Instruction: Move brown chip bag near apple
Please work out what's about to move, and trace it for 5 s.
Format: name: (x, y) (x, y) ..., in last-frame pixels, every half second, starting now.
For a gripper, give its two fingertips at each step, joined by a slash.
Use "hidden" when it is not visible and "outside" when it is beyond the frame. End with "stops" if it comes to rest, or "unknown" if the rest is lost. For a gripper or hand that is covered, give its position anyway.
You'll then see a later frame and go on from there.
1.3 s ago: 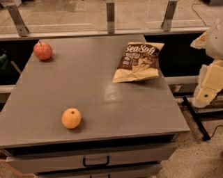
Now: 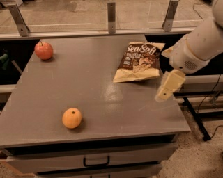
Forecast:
brown chip bag: (138, 62) (138, 62) (138, 62) (138, 60) (138, 58) (133, 56) (112, 54) (89, 53) (79, 53) (72, 52) (71, 53)
robot gripper: (162, 54)/(159, 100) (152, 56)/(146, 92) (145, 62)/(141, 83) (141, 65)/(140, 74) (142, 61)/(141, 67) (138, 57)/(137, 61) (116, 53)/(116, 57) (93, 50)/(94, 55) (83, 50)/(84, 55) (77, 50)/(78, 55) (79, 41)/(82, 57)

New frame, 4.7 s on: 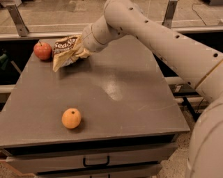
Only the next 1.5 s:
robot gripper: (75, 50)/(76, 55) (82, 36)/(84, 58) (89, 22)/(93, 60) (93, 13)/(99, 62)

